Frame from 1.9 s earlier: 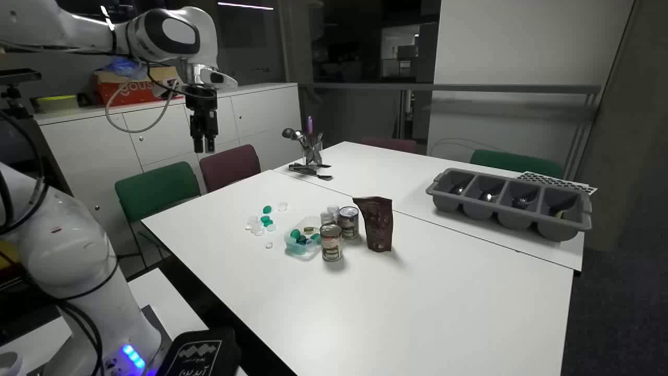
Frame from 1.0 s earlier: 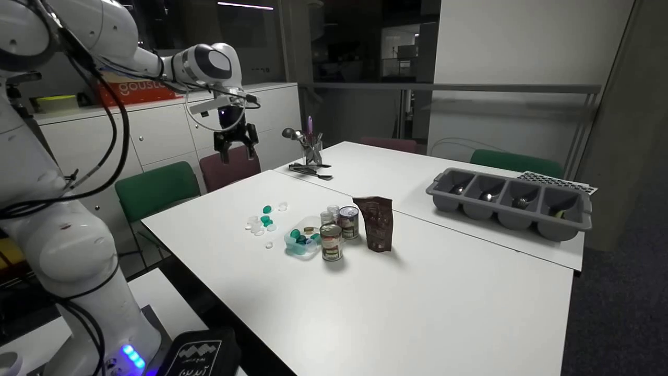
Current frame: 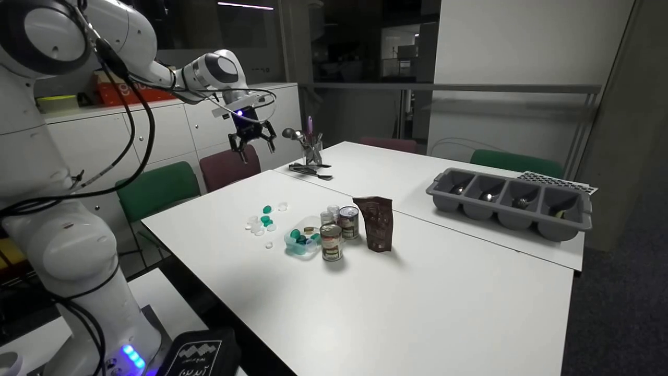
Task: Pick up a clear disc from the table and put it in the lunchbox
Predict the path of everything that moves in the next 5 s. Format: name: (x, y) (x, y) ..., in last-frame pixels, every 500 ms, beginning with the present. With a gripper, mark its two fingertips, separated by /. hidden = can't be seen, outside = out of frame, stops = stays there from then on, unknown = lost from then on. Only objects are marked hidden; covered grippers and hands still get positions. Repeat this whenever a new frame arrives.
gripper: (273, 153)/(249, 162) (294, 163)/(273, 174) (298, 171)/(281, 181) (290, 179)/(271, 183) (288, 181)/(268, 183) (287, 189)/(267, 190) (288, 200)/(267, 200) (291, 206)/(272, 209) (292, 208)/(275, 213) (288, 207)/(271, 212) (285, 206)/(269, 212)

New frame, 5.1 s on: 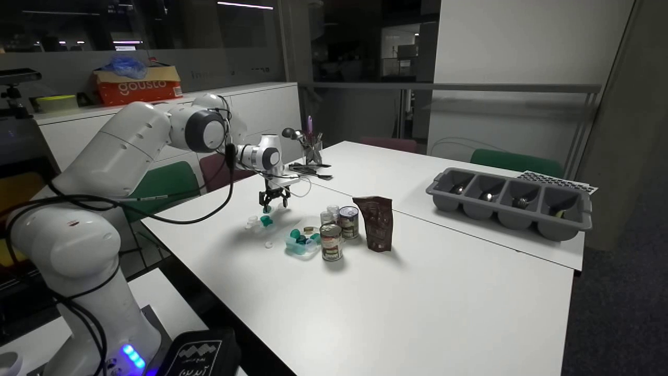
gripper: (285, 207)/(269, 213) (285, 207)/(269, 213) (286, 204)/(270, 210) (287, 201)/(271, 207) (290, 199)/(274, 205) (290, 199)/(277, 205) stops

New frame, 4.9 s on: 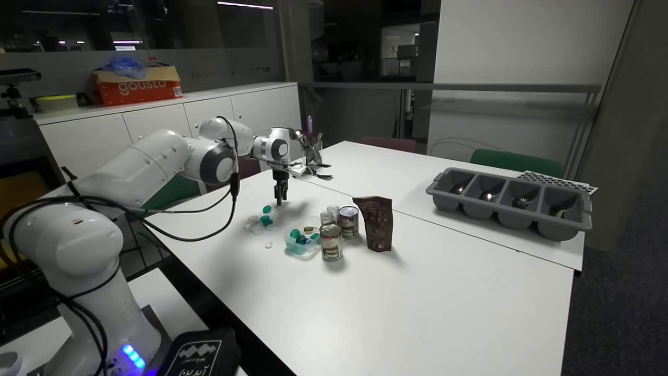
clear disc: (281, 208) (281, 208) (281, 208) (281, 208) (283, 205) (279, 207) (276, 211) (271, 216) (258, 220) (234, 211) (236, 189)
clear disc: (248, 227) (248, 227) (248, 227) (248, 227) (248, 227) (248, 227) (248, 227) (247, 227) (240, 230) stops
gripper: (285, 200)/(280, 206) (285, 203)/(281, 207) (284, 205)/(283, 206) (283, 205)/(283, 205) (287, 203)/(286, 203) (282, 205)/(282, 206) (280, 209)/(279, 209) (277, 212)/(277, 213) (264, 219)/(263, 219) (241, 211)/(240, 211) (239, 182)/(238, 182)

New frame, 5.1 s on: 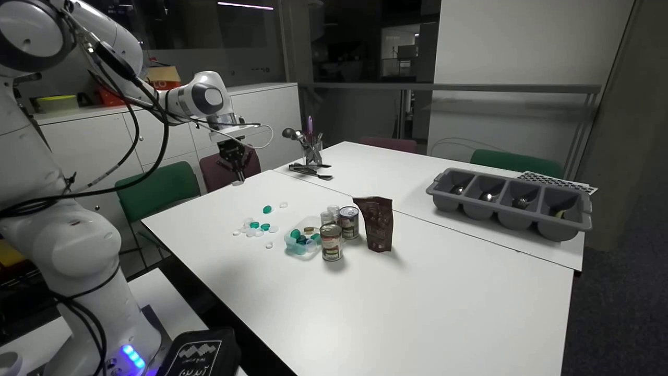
clear disc: (237, 183) (252, 190) (255, 190) (256, 190) (271, 196) (285, 203) (292, 208) (298, 210) (299, 210) (300, 223) (301, 233)
gripper: (244, 181)/(244, 181) (258, 189)/(258, 189) (261, 189)/(261, 189) (261, 189)/(261, 189) (276, 195)/(276, 195) (291, 202)/(290, 203) (297, 207)/(297, 207) (305, 208)/(304, 209) (306, 208)/(305, 209) (307, 208)/(304, 209) (311, 205)/(296, 210)

